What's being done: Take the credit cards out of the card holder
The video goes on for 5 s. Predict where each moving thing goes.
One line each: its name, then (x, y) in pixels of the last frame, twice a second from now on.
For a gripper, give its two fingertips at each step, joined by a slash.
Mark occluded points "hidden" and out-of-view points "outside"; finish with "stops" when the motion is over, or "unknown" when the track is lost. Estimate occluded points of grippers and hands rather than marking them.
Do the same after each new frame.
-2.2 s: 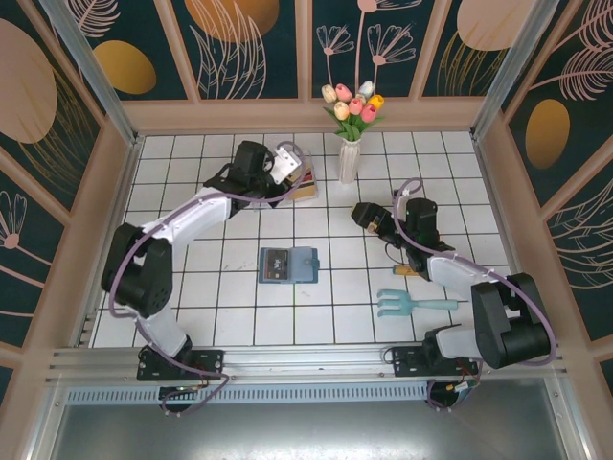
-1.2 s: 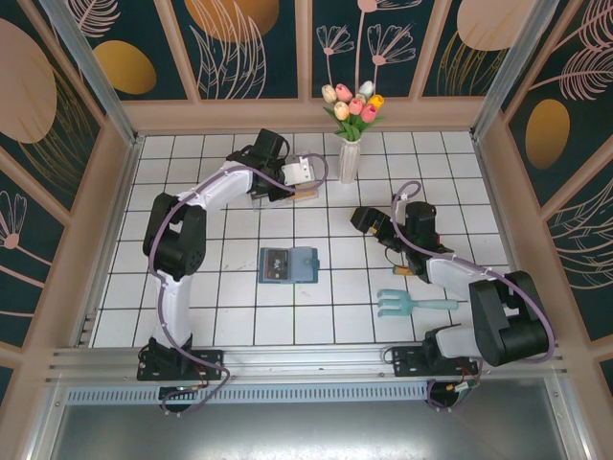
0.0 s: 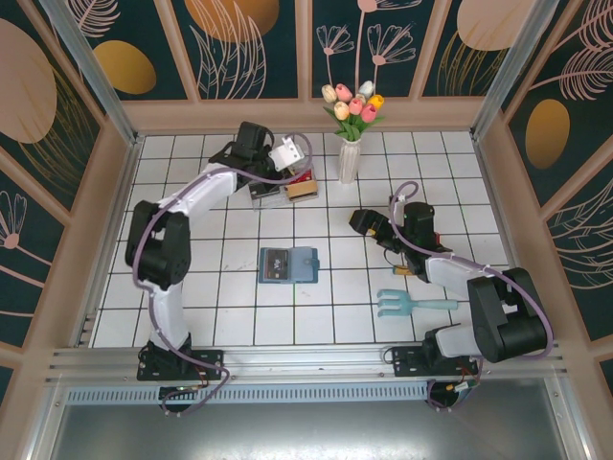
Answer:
robot's left gripper: (288, 163)/(293, 172) (246, 156)/(268, 160) (221, 196)/(253, 190) (231, 230)/(253, 221) (250, 251)/(257, 247) (262, 260)/(265, 258) (265, 262)/(265, 262) stops
robot's right gripper: (347, 228)/(368, 227) (324, 234)/(348, 225) (295, 252)/(318, 239) (273, 263)/(284, 261) (283, 265)/(291, 264) stops

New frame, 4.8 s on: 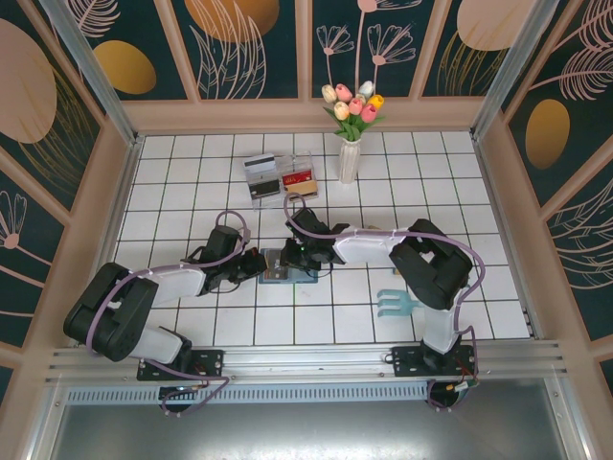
black VIP card: (277, 264) (278, 265) (279, 265) (280, 265) (280, 266) (283, 266) (283, 266) (288, 267) (296, 263) (295, 239) (287, 222)
robot's left gripper: (266, 263)/(266, 263) (266, 263)/(266, 263) (265, 263)/(266, 263) (267, 260)/(267, 260) (269, 262)/(269, 262) (270, 261)/(270, 261) (270, 262)/(271, 262) (270, 261)/(270, 261) (259, 253)/(274, 248) (268, 242)/(284, 234) (281, 232)/(283, 225)
robot's right gripper: (285, 268)/(291, 267) (288, 268)/(289, 268) (291, 269)/(291, 269) (292, 269)/(292, 269) (292, 269)/(293, 269) (291, 271)/(298, 270) (291, 270)/(295, 269) (296, 271)/(297, 271) (306, 266)/(306, 266) (304, 242)/(304, 242) (297, 229)/(297, 229)

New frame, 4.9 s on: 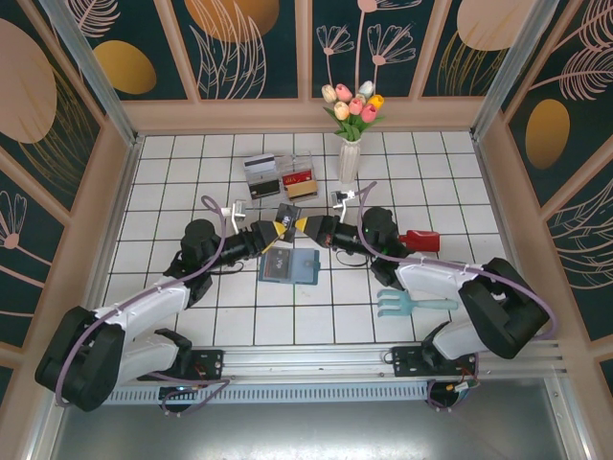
black VIP card: (286, 222) (287, 223) (288, 223) (277, 207) (278, 176) (271, 178) (266, 182) stops
robot's left gripper: (280, 233)/(284, 226) (280, 228)/(281, 225) (280, 229)/(281, 229) (270, 213)/(270, 213) (269, 183)/(269, 183) (272, 177)/(272, 178) (261, 187)/(261, 187) (260, 185)/(260, 186) stops
robot's right gripper: (298, 229)/(298, 229) (298, 228)/(298, 228) (301, 230)/(304, 229) (326, 216)/(351, 212) (334, 228)/(360, 220) (338, 234)/(364, 226) stops

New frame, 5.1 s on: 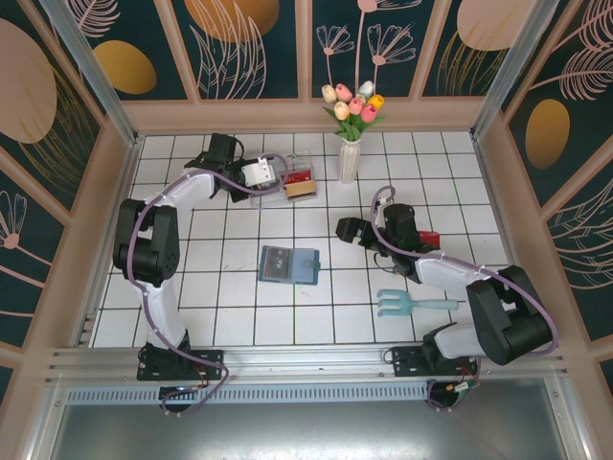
robot's left gripper: (256, 181)/(257, 185) (254, 179)/(256, 185) (253, 160)/(260, 173) (217, 147)/(236, 149) (198, 210)/(223, 199) (211, 257)/(232, 243) (219, 257)/(239, 243) (232, 255)/(249, 242) (246, 260)/(255, 250) (259, 269)/(266, 262) (264, 267)/(270, 262)
robot's right gripper: (337, 236)/(362, 230) (337, 236)/(362, 230) (338, 236)/(363, 230) (327, 237)/(350, 229) (284, 259)/(311, 248) (274, 272)/(303, 256) (277, 277)/(303, 261) (285, 275)/(302, 264) stops

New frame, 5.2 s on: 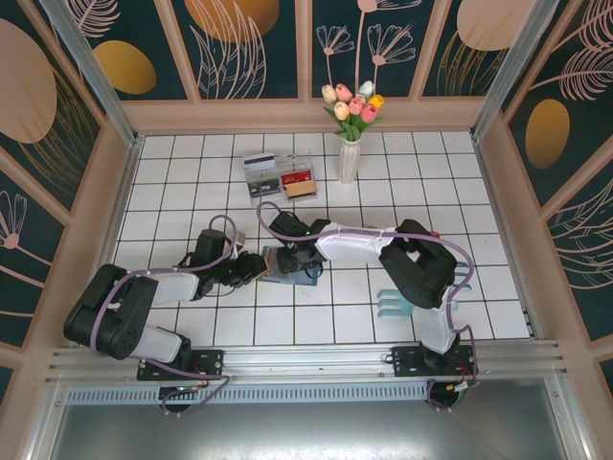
black VIP card: (279, 264) (279, 263) (279, 262) (282, 262) (293, 262) (301, 265) stops
robot's left gripper: (265, 268)/(269, 265) (267, 270)/(271, 266) (273, 271)/(277, 268) (276, 267)/(281, 264) (293, 263)/(299, 260) (295, 264)/(302, 261) (285, 261)/(290, 259) (289, 266)/(291, 265) (288, 264)/(292, 261) (293, 264)/(296, 262) (293, 263)/(294, 263)
robot's right gripper: (289, 273)/(300, 265) (289, 272)/(300, 265) (288, 272)/(300, 265) (298, 256)/(319, 248) (313, 251)/(340, 246) (312, 250)/(336, 246) (309, 262)/(318, 261) (307, 268)/(313, 267) stops

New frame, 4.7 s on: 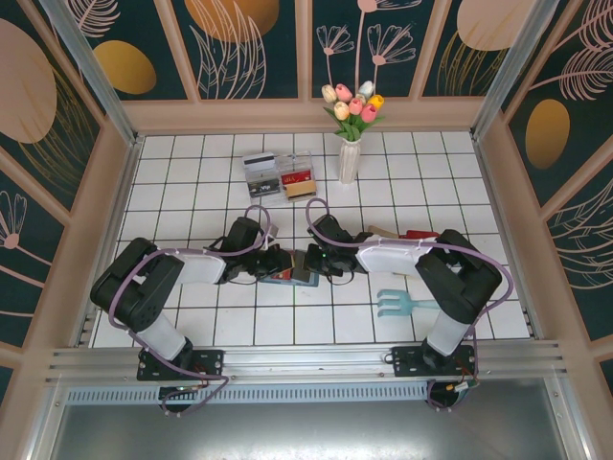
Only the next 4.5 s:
black VIP card: (301, 265) (298, 265) (284, 259) (280, 231) (287, 218) (292, 207) (292, 201) (289, 186) (271, 162) (263, 167)
robot's left gripper: (293, 264)/(295, 263) (291, 262)/(291, 262) (280, 257)/(280, 257) (270, 229)/(271, 229) (277, 216)/(277, 216) (281, 208)/(283, 206) (283, 205)/(283, 204) (279, 188)/(279, 188) (265, 163)/(266, 164) (258, 167)/(258, 168)
robot's right gripper: (309, 271)/(313, 271) (308, 271)/(313, 271) (307, 270)/(313, 269) (282, 231)/(298, 227) (285, 217)/(293, 212) (291, 204)/(291, 204) (291, 198)/(291, 198) (305, 200)/(315, 196) (336, 211)/(357, 208) (346, 225)/(368, 222)

